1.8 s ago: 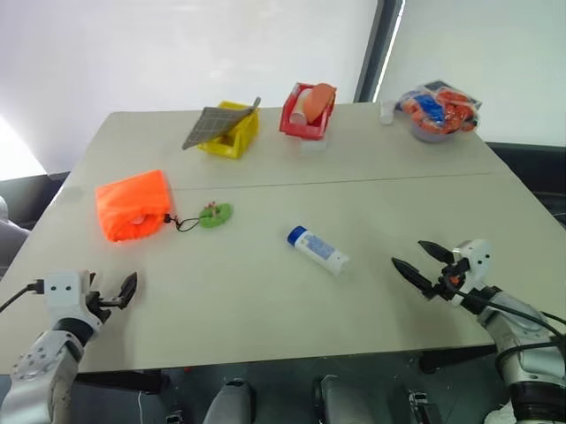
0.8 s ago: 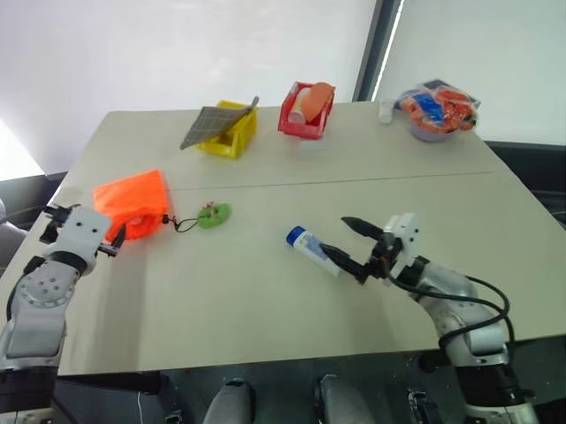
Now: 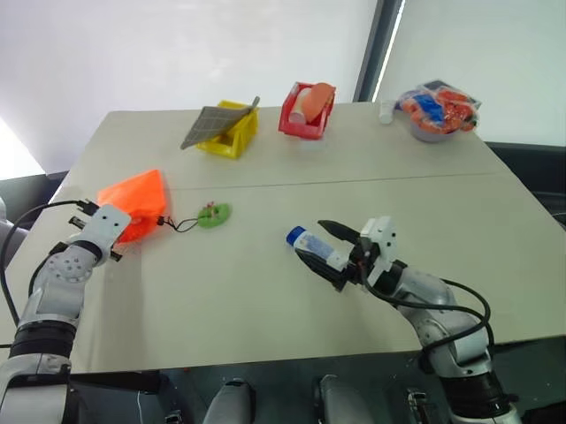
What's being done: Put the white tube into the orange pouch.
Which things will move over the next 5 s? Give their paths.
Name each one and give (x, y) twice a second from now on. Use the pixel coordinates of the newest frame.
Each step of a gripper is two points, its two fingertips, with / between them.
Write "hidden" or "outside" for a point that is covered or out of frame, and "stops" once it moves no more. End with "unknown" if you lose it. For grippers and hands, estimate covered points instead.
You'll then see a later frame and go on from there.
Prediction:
orange drawstring pouch: (132, 208) (134, 207) (160, 214) (186, 221) (210, 230) (214, 239) (216, 228) (229, 222) (232, 228) (253, 235) (256, 239)
white tube with blue cap: (317, 250) (316, 250) (303, 250) (291, 250) (275, 247) (264, 247) (248, 246) (245, 249) (260, 247) (270, 244) (266, 241)
left gripper: (109, 222)/(129, 231) (130, 221)/(138, 224) (165, 215)/(170, 218) (200, 208)/(203, 211) (233, 206)/(234, 208) (244, 229)/(245, 232) (240, 244)/(241, 247) (228, 253)/(230, 255) (246, 247)/(247, 250) (283, 255)/(284, 258) (272, 249)/(273, 252)
right gripper: (294, 249)/(317, 221) (316, 262)/(339, 236) (306, 264)/(326, 241) (295, 266)/(313, 247) (279, 264)/(296, 247) (269, 263)/(284, 244) (251, 261)/(265, 241) (249, 261)/(263, 242) (263, 261)/(279, 244) (266, 258)/(281, 237) (265, 253)/(285, 229)

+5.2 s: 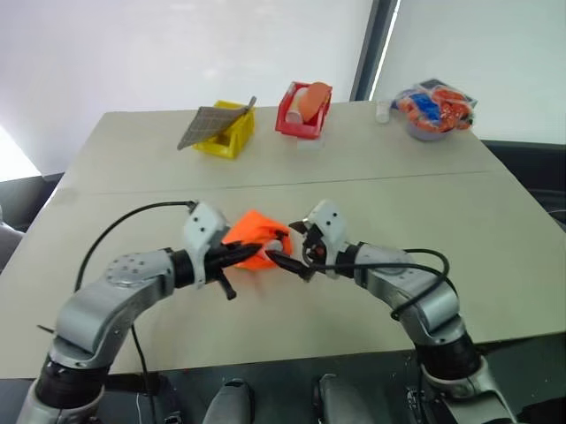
orange drawstring pouch: (255, 240) (237, 234) (219, 225) (214, 224) (205, 228) (206, 238) (214, 246) (209, 250) (213, 248) (219, 247) (220, 248)
white tube with blue cap: (263, 239) (241, 236) (218, 230) hidden hidden (206, 237) hidden hidden hidden hidden hidden
green plush drawstring charm: hidden hidden (222, 262) (223, 261) (226, 261) (234, 261) (251, 263) (255, 262) (281, 258) (319, 248) (323, 237)
left gripper: (261, 244)/(262, 246) (224, 218)/(226, 223) (196, 192)/(200, 200) (185, 186)/(190, 196) (169, 196)/(175, 205) (174, 214)/(180, 222) (190, 238)/(200, 249) (174, 255)/(205, 280) (157, 244)/(181, 259) (188, 210)/(210, 226) (242, 219)/(262, 255)
right gripper: (264, 251)/(287, 224) (257, 266)/(279, 237) (249, 271)/(270, 245) (230, 268)/(253, 241) (220, 266)/(238, 245) (259, 243)/(262, 240) (287, 237)/(294, 229) (251, 273)/(270, 247) (285, 261)/(291, 254) (324, 251)/(327, 247) (327, 239)/(331, 235)

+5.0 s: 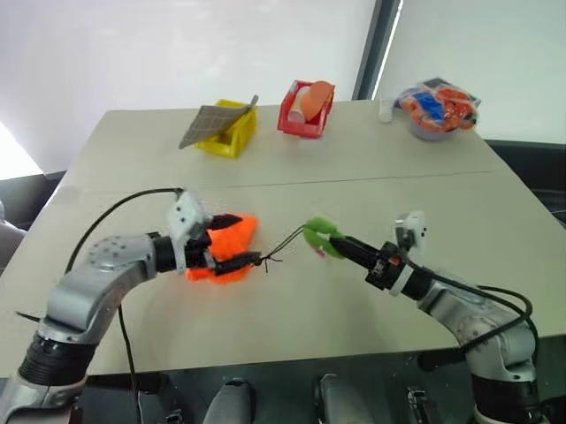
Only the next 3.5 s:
green plush drawstring charm: (325, 238) (308, 226) (307, 216) (304, 217) (304, 218) (318, 217) (318, 217) (269, 214)
left gripper: (242, 218)/(262, 254) (244, 231)/(264, 266) (246, 229)/(270, 262) (249, 238)/(262, 255) (248, 246)/(254, 253) (232, 260)/(238, 267) (218, 262)/(226, 273) (206, 259)/(230, 285)
right gripper: (328, 239)/(332, 236) (311, 229)/(316, 225) (310, 215)/(314, 212) (307, 217)/(311, 214) (308, 218)/(311, 214) (322, 214)/(325, 211) (330, 220)/(337, 216) (314, 233)/(335, 231)

